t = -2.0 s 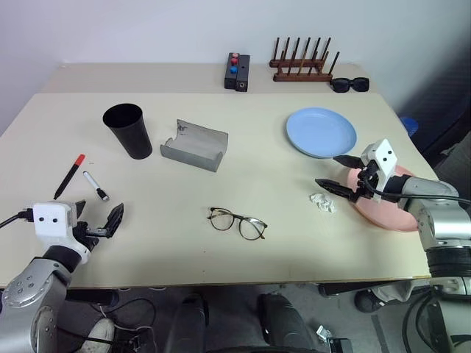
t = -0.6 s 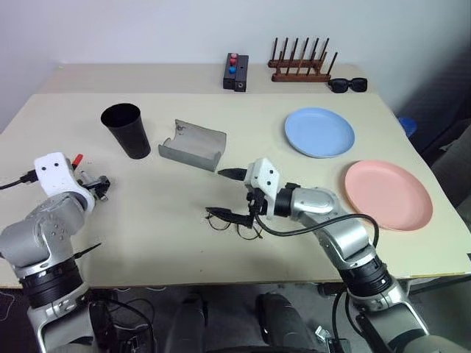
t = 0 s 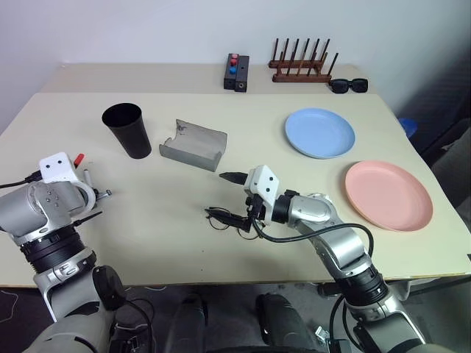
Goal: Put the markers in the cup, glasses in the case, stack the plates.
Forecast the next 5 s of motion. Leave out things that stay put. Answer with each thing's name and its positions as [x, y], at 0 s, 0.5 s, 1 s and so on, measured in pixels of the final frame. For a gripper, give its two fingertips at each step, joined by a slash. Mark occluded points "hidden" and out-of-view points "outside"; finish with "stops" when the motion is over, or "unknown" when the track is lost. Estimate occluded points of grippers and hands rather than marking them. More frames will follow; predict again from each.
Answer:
white marker with black cap: [90, 185] [26, 108] hidden hidden hidden hidden [135, 133] stops
black marker with red cap: [69, 176] [69, 176] [69, 176] [69, 176] [69, 176] [69, 176] [69, 176] hidden hidden hidden [55, 169]
left gripper: [85, 190]/[93, 189] [33, 122]/[40, 123] [55, 100]/[70, 99] [84, 101]/[110, 99] [99, 104]/[135, 101] [66, 149]/[97, 146] [50, 174]/[75, 172] [50, 160]/[57, 159] [32, 129]/[45, 126] [51, 172]/[76, 167] [57, 174]/[63, 173]
right gripper: [219, 175]/[204, 210] [214, 165]/[198, 201] [222, 132]/[198, 163] [228, 130]/[203, 157] [232, 130]/[205, 154] [233, 131]/[207, 155] [231, 139]/[206, 165] [221, 162]/[204, 195] [219, 167]/[205, 202] stops

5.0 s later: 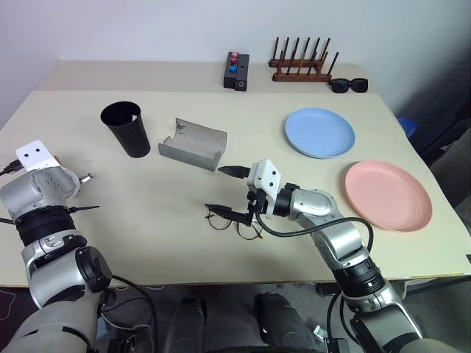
black marker with red cap: [59, 176] [6, 68] [104, 65] [136, 100] [176, 133] [176, 133] hidden hidden hidden hidden [175, 107]
left gripper: [60, 180]/[66, 179] [18, 88]/[25, 87] [107, 86]/[113, 85] [100, 95]/[121, 94] [91, 99]/[130, 98] [151, 91]/[191, 93] [154, 127]/[185, 123] [169, 132]/[195, 129] [171, 138]/[190, 136] [177, 140]/[183, 140] [176, 122]/[181, 121]
right gripper: [217, 169]/[204, 204] [219, 165]/[205, 201] [230, 135]/[209, 168] [232, 136]/[210, 168] [233, 138]/[212, 169] [233, 138]/[211, 170] [233, 140]/[211, 171] [235, 141]/[213, 171] [236, 149]/[216, 179] [237, 153]/[218, 184] [237, 156]/[219, 186]

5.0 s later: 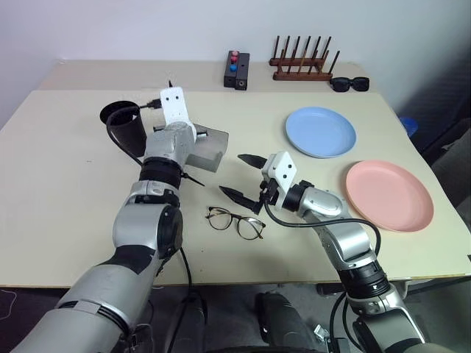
black marker with red cap: [175, 107] [111, 49] [96, 60] [102, 73] [108, 77] [108, 78] [138, 102] hidden hidden hidden hidden
left gripper: [176, 122]/[181, 121] [119, 79]/[125, 78] [104, 88]/[110, 88] [108, 99]/[114, 98] [114, 103]/[119, 102] [114, 104]/[120, 103] [103, 104]/[130, 103] [100, 104]/[132, 103] [85, 98]/[118, 96] [115, 104]/[146, 112] [172, 130]/[192, 153]
right gripper: [237, 156]/[219, 186] [237, 154]/[218, 185] [233, 153]/[215, 184] [233, 153]/[214, 184] [233, 153]/[214, 184] [233, 153]/[214, 184] [232, 153]/[214, 184] [232, 153]/[213, 185] [232, 153]/[213, 185] [246, 160]/[231, 193] [267, 173]/[258, 208]

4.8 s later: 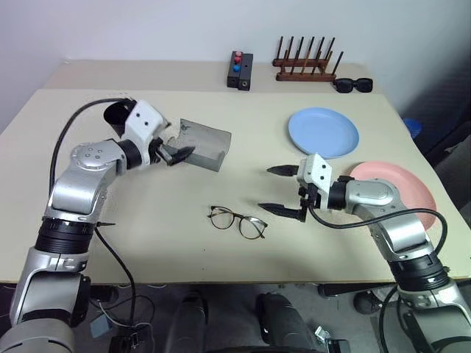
gray glasses case: [200, 145] [200, 145] [194, 153] [212, 166] [220, 176] stops
round-framed eyeglasses: [237, 223] [237, 223] [237, 223] [237, 223] [237, 223] [237, 223] [237, 222] [237, 219] [239, 216] [240, 215] [238, 208]
left gripper: [171, 125]/[195, 148] [174, 138]/[188, 160] [187, 164]/[191, 170] [205, 179]/[208, 184] [216, 170]/[220, 183] [198, 178]/[207, 197] [181, 191]/[193, 210] [176, 191]/[190, 209] stops
right gripper: [266, 170]/[258, 204] [267, 178]/[258, 213] [278, 179]/[269, 215] [274, 183]/[266, 218] [266, 187]/[258, 222] [254, 195]/[241, 227] [245, 200]/[233, 221] [242, 203]/[234, 212] [243, 204]/[237, 211] [243, 203]/[237, 210] [239, 198]/[234, 201]

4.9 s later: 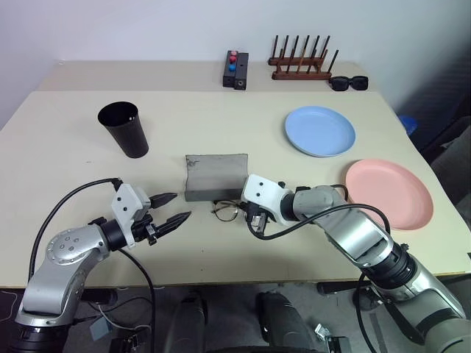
gray glasses case: [218, 177] [218, 177] [218, 177] [219, 178] [220, 178] [222, 178] [225, 178] [225, 183] [226, 190] stops
round-framed eyeglasses: [241, 213] [226, 186] [212, 160] [219, 174] [224, 181] [225, 182] [226, 184] hidden hidden hidden hidden
blue plate: [321, 131] [321, 131] [321, 131] [321, 131] [321, 131] [324, 131] [326, 131] [327, 131] [327, 131] [327, 131] [331, 126]
left gripper: [178, 194]/[192, 212] [166, 196]/[181, 212] [155, 198]/[170, 213] [152, 196]/[168, 210] [156, 191]/[171, 204] [185, 169]/[195, 177] [214, 146]/[218, 150] [219, 157]/[222, 160] [219, 175]/[222, 178] [219, 174]/[222, 177] [213, 178]/[215, 181]
right gripper: [241, 203]/[236, 206] [229, 176]/[223, 179] [216, 149]/[210, 153] [222, 165]/[217, 168] [231, 173]/[225, 180] [248, 176]/[241, 193] [266, 179]/[257, 206] [280, 176]/[270, 204] [286, 169]/[274, 194] [310, 153]/[300, 169] [329, 148]/[325, 155]

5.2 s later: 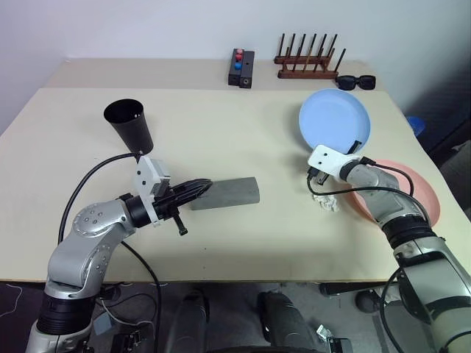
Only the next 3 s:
blue plate: [334, 123] [395, 165] [393, 185] [394, 188] [394, 189] stops
crumpled white tissue: [326, 201] [324, 201] [323, 201] [325, 200] [343, 200] [365, 201] [386, 201]
left gripper: [210, 180]/[213, 183] [228, 180]/[230, 184] [233, 181]/[236, 184] [226, 185]/[229, 189] [212, 178]/[214, 181] [196, 167]/[199, 170] [180, 157]/[183, 160]
right gripper: [333, 148]/[330, 154] [387, 191]/[383, 197] [375, 180]/[363, 206] [336, 187]/[323, 205] [331, 179]/[316, 195] [335, 164]/[318, 183] [339, 150]/[320, 170]

